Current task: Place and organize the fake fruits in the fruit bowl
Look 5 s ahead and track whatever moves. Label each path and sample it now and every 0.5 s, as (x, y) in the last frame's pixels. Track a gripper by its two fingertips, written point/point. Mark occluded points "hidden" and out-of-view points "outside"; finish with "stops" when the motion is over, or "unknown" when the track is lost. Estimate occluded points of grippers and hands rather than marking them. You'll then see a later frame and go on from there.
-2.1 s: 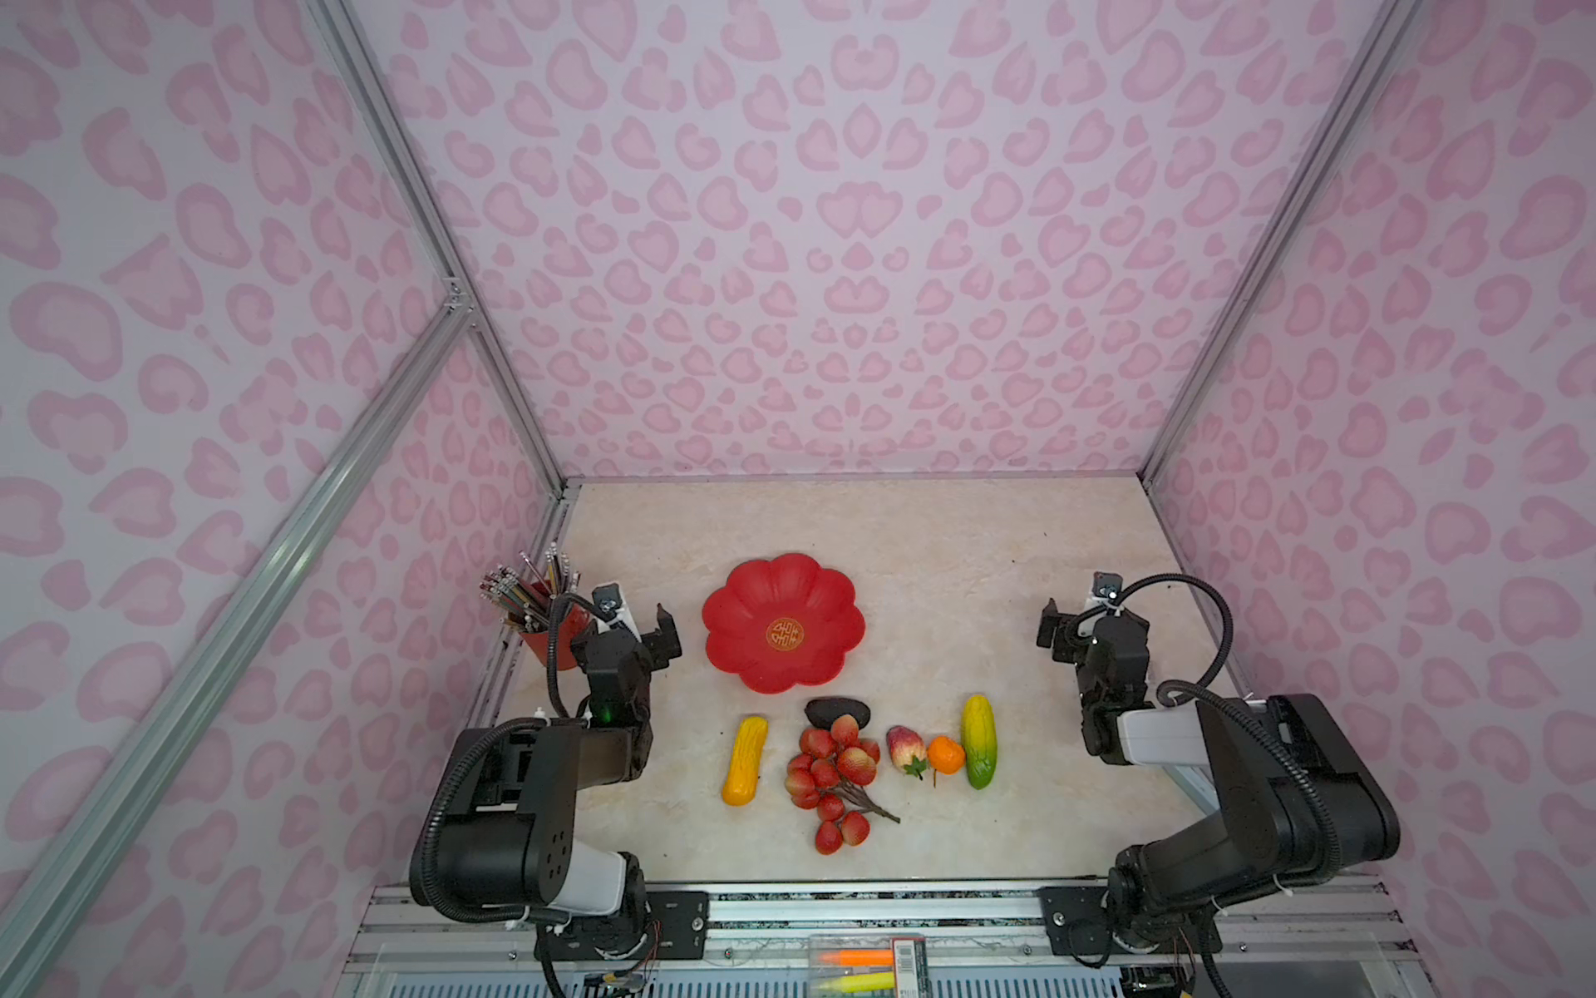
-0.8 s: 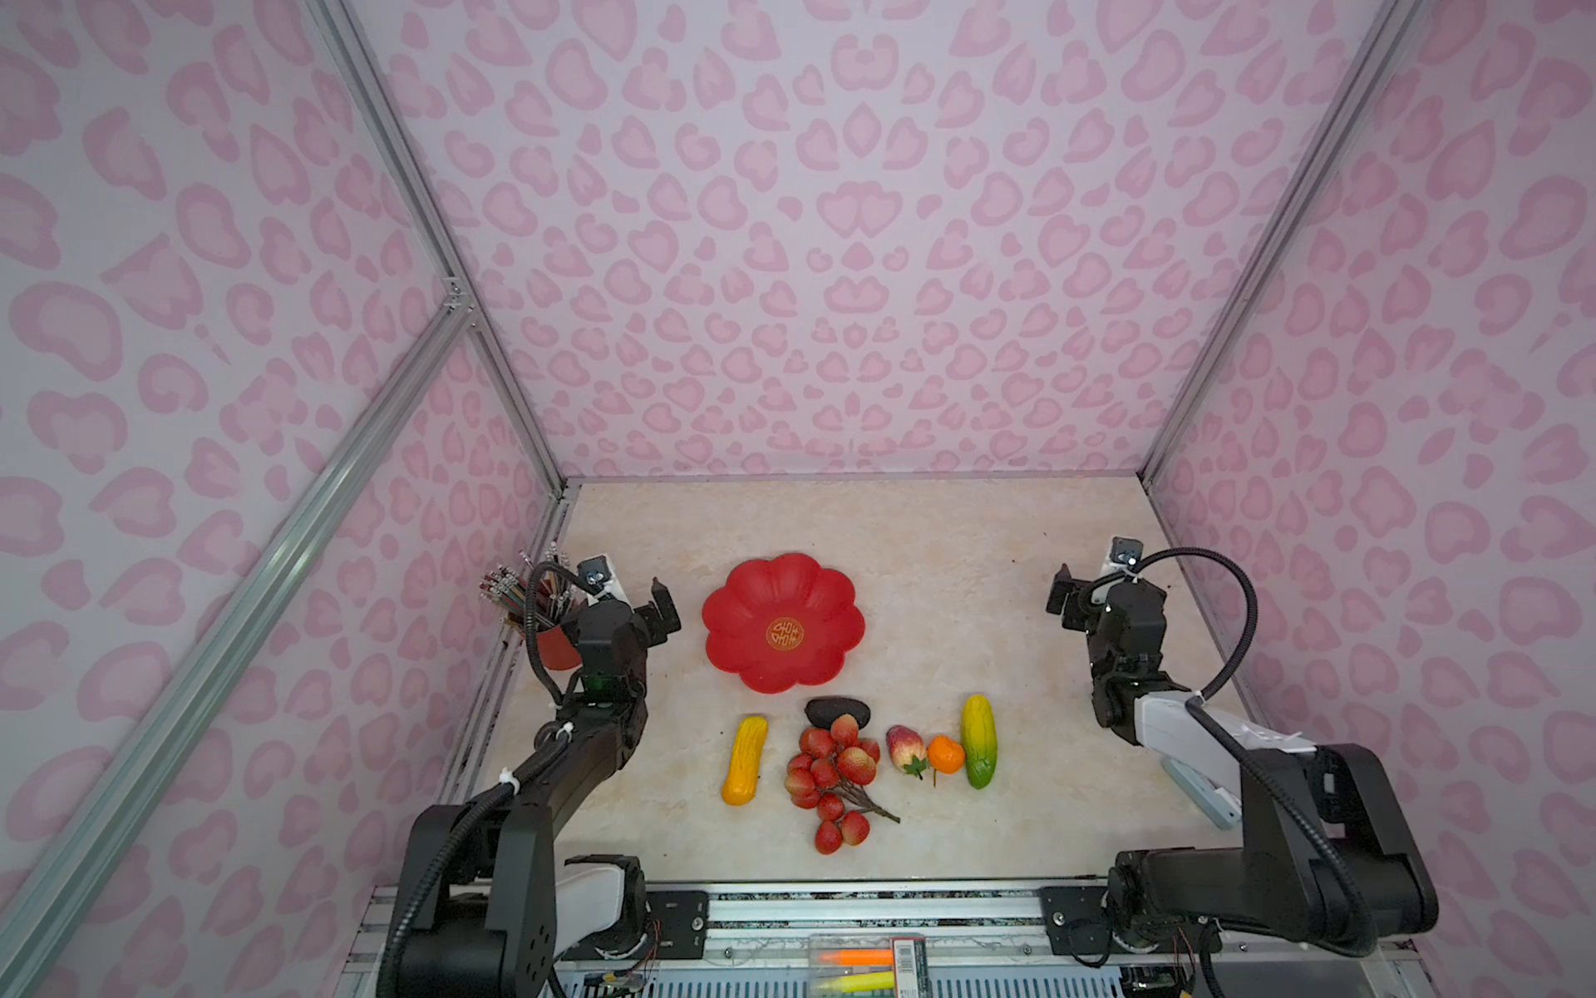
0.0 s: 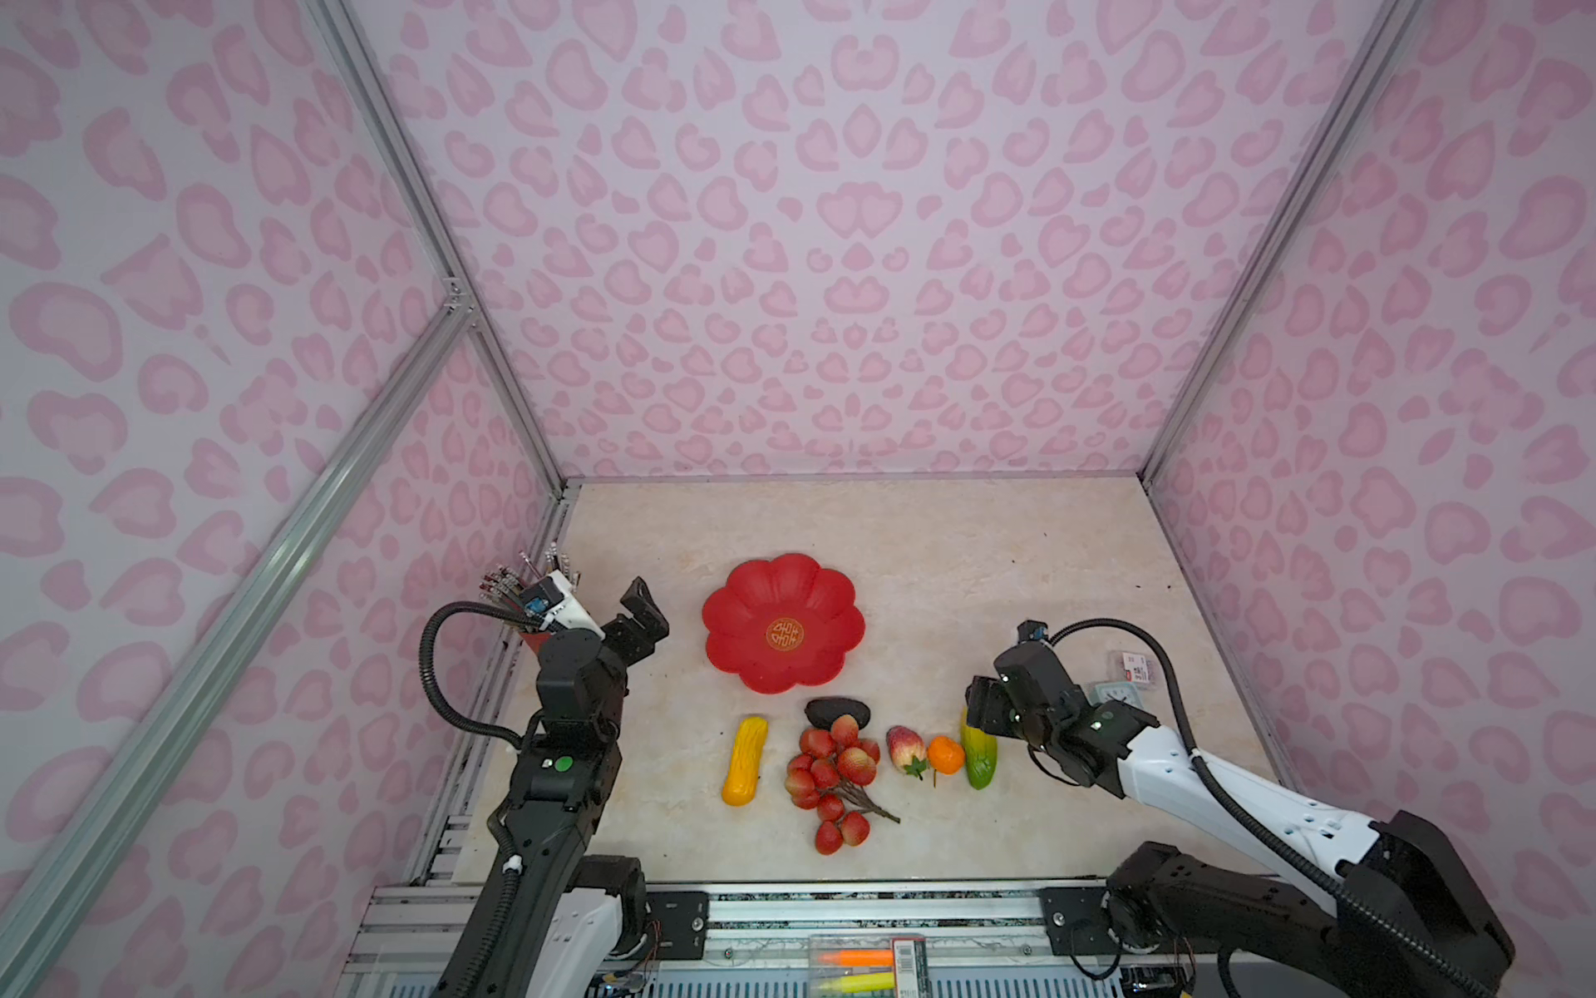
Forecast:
yellow-green cucumber: (978, 739) (975, 711) (916, 660) (812, 614) (790, 626) stops
yellow squash: (746, 758) (746, 758) (746, 758) (746, 758) (746, 758) (746, 758) (746, 758) (746, 758) (746, 758) (746, 751) (748, 711)
robot's left gripper: (583, 613)/(642, 581) (588, 619)/(646, 587) (590, 626)/(646, 592) (603, 653)/(660, 619) (657, 684)/(706, 660) (697, 717)/(741, 704) (721, 749)/(766, 741) (735, 747)/(762, 743) (728, 730)/(768, 728) (739, 751)/(765, 750) (743, 698)/(764, 697)
robot's right gripper: (968, 692)/(1019, 701) (966, 708)/(992, 713) (914, 607)/(936, 608) (786, 588)/(805, 584) (768, 611)/(798, 605) (811, 545)/(861, 545) (880, 550)/(936, 555) (909, 553)/(964, 563) (937, 562)/(992, 576) (955, 567)/(1011, 583) (966, 569)/(1022, 586)

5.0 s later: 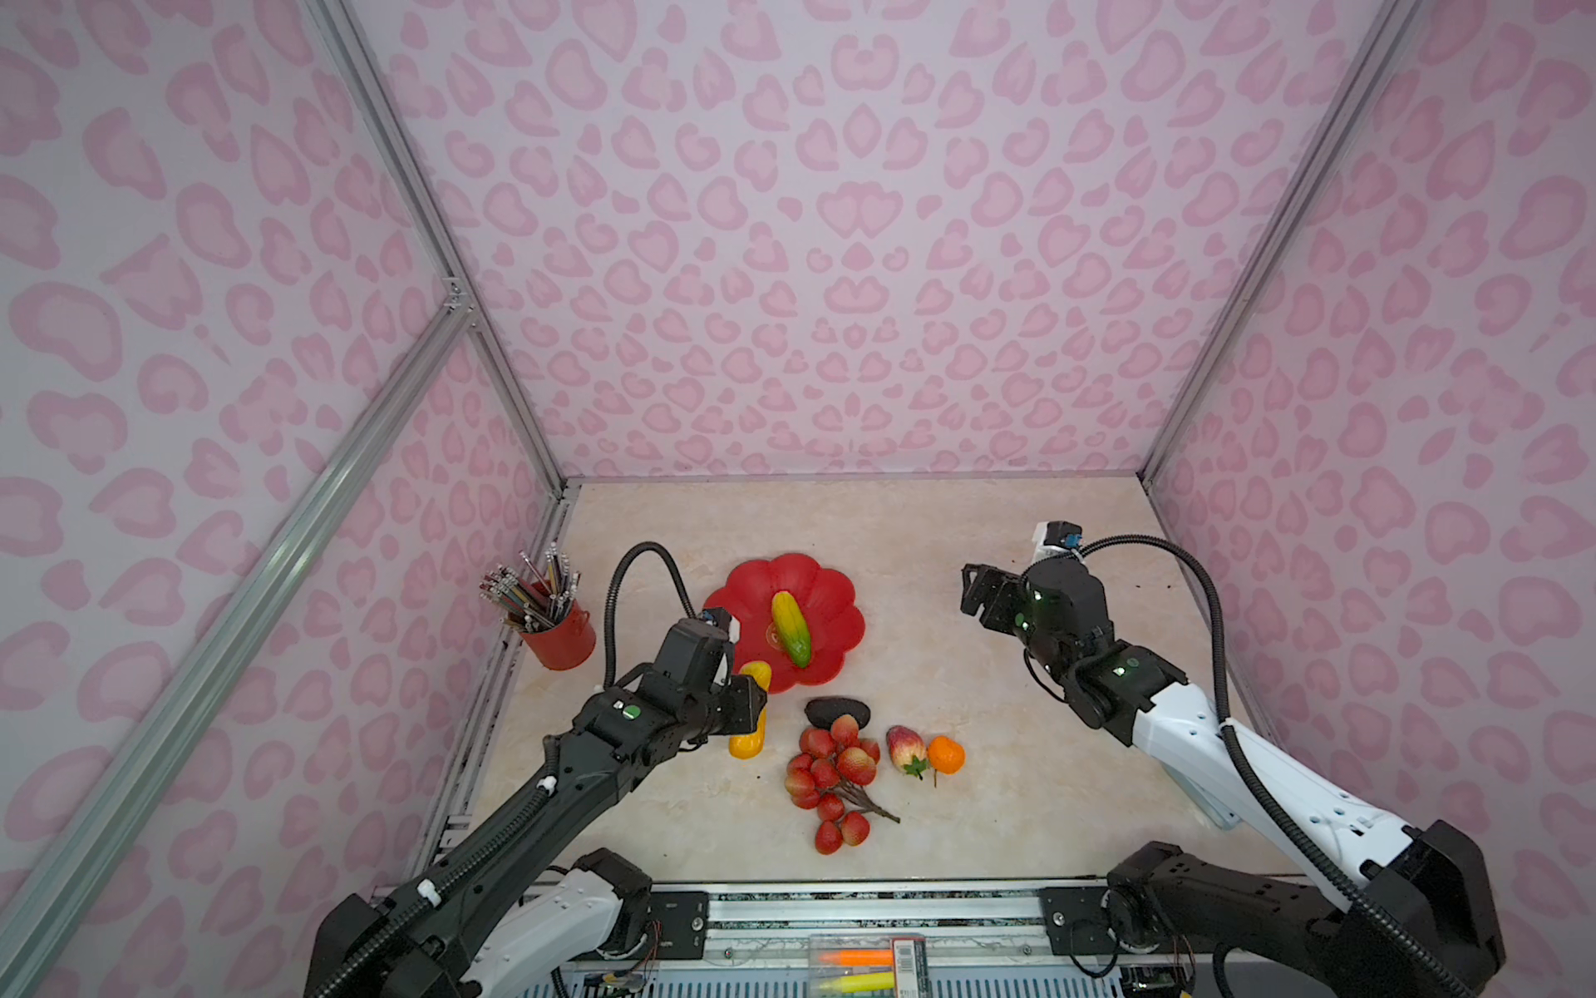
yellow squash: (748, 711) (752, 631) stops
small orange: (945, 753) (945, 753) (945, 753) (945, 753) (945, 753) hidden hidden hidden hidden (818, 606) (818, 606)
robot's left gripper: (743, 698)/(764, 697) (749, 615)/(768, 613) (746, 624)/(784, 617) (709, 575)/(762, 567) (652, 603)/(715, 591) (644, 609)/(708, 596) (643, 625)/(706, 613) (647, 638)/(709, 628) stops
robot's right gripper: (966, 569)/(1022, 586) (979, 595)/(1035, 613) (988, 614)/(1045, 632) (932, 708)/(986, 714) (932, 738)/(978, 749) (933, 721)/(958, 729) (843, 606)/(869, 606) (807, 596)/(832, 593) (819, 587)/(860, 582) (886, 723)/(934, 720) (896, 741)/(922, 742)

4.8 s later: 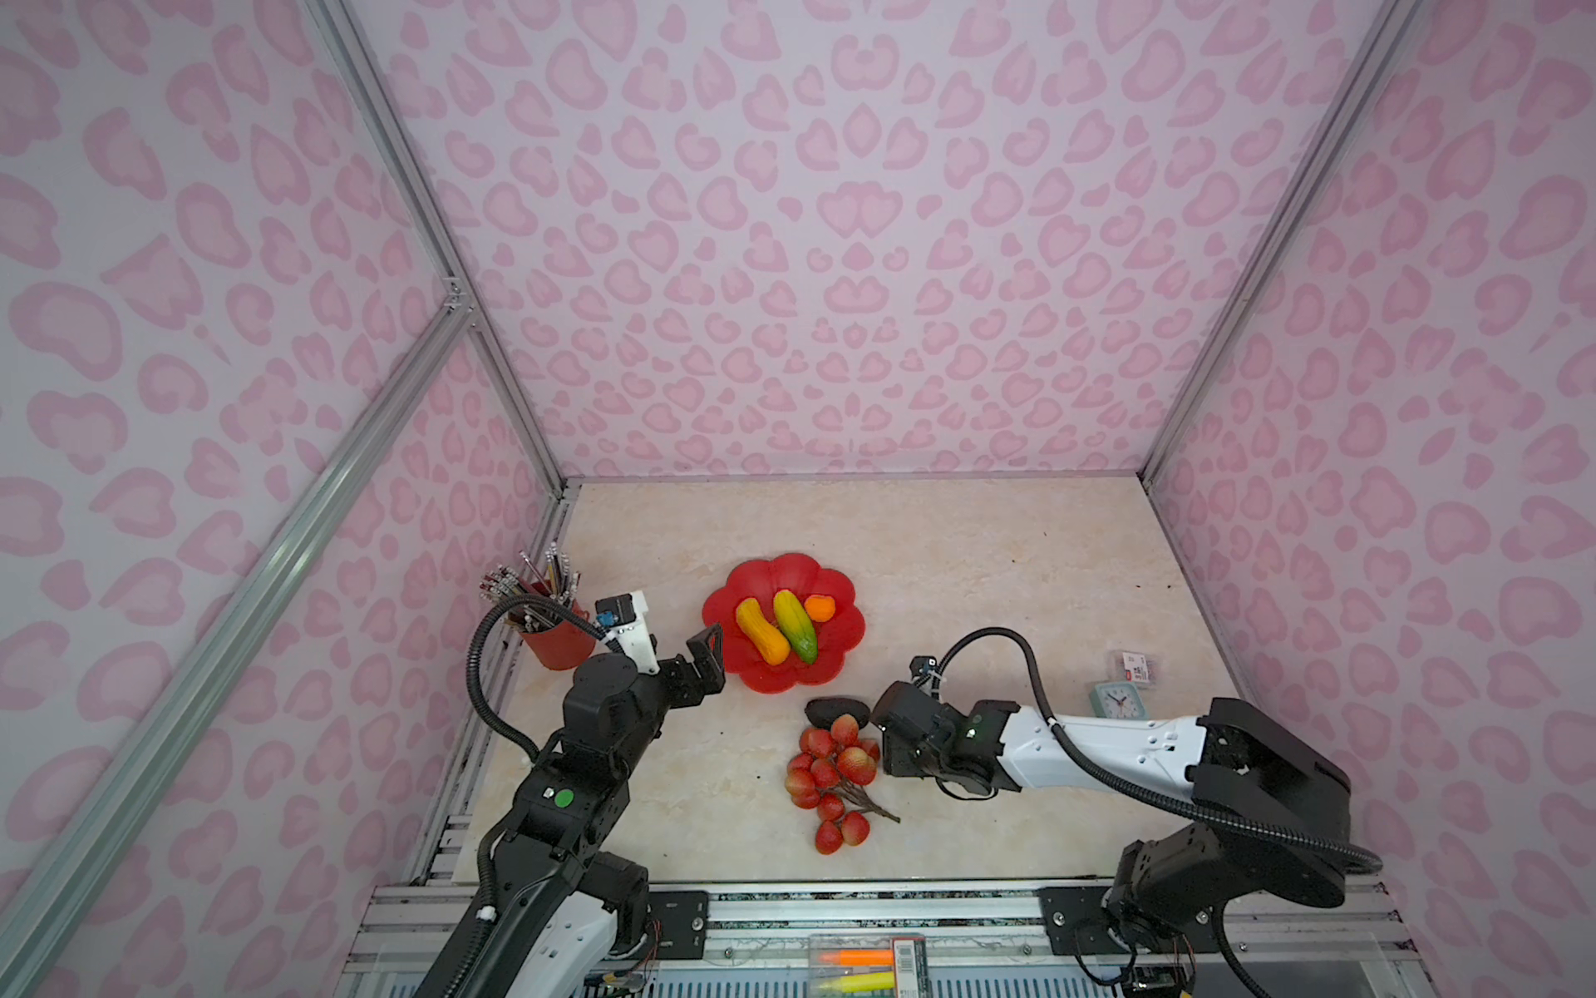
bunch of red lychees: (835, 781) (835, 781) (835, 781) (835, 781) (835, 781) (833, 780) (820, 775) (802, 752) (783, 662) (763, 610) (759, 594)
robot's right gripper: (886, 746)/(928, 746) (885, 679)/(912, 680) (819, 628)/(843, 625) (822, 620)/(862, 615) (897, 753)/(925, 739) (876, 812)/(899, 794) (843, 812)/(851, 804) (833, 802)/(836, 798) (819, 698)/(823, 695) (773, 633)/(777, 630) (769, 635)/(786, 625)

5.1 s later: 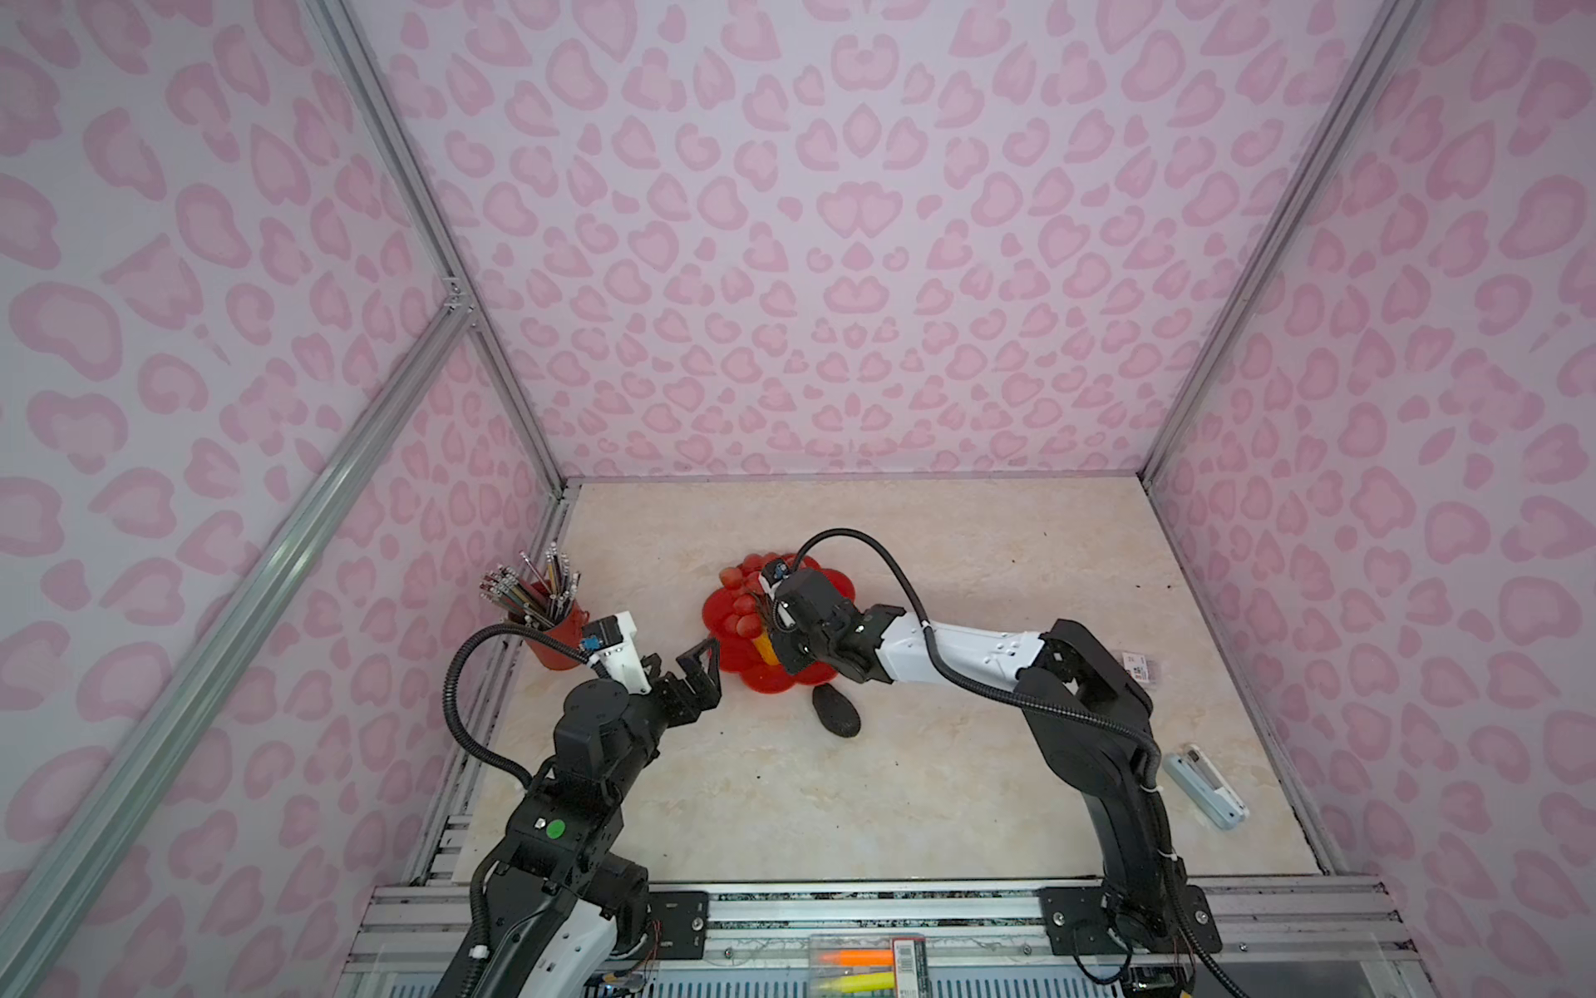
dark avocado: (835, 711) (835, 711) (835, 711) (836, 711) (836, 713) (827, 717) (818, 673) (810, 650) stops
robot's left gripper: (660, 656)/(715, 641) (715, 682)/(762, 672) (773, 708)/(823, 703) (793, 709)/(846, 708) (816, 709)/(849, 710) (806, 726)/(832, 726) (798, 667)/(824, 666) (790, 644)/(815, 642) (776, 631)/(820, 629) (669, 612)/(735, 613) (588, 648)/(655, 628)
robot's right gripper: (770, 637)/(792, 623) (812, 594)/(872, 573) (928, 599)/(991, 600) (984, 612)/(1047, 621) (984, 616)/(1047, 624) (982, 616)/(1045, 625) (980, 612)/(1043, 621) (983, 611)/(1045, 620) (982, 603)/(1045, 613) (973, 591)/(1039, 597) (1068, 628)/(1138, 641)

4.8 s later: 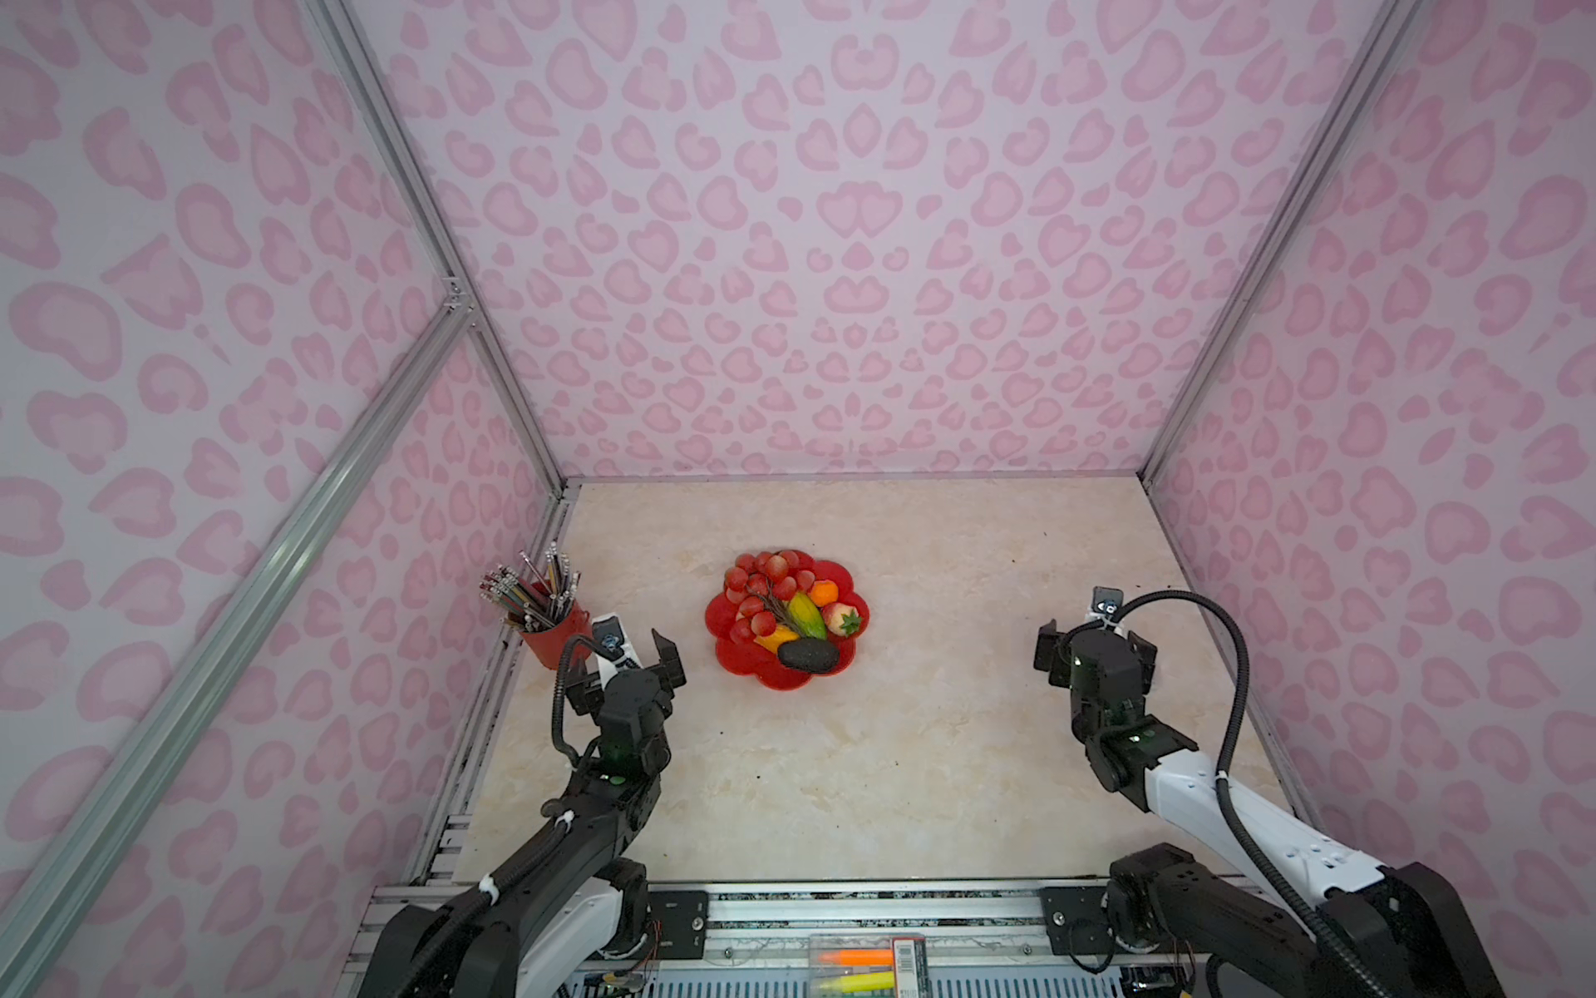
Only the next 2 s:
robot's left gripper: (586, 654)/(655, 633) (584, 621)/(649, 603) (597, 620)/(662, 606) stops

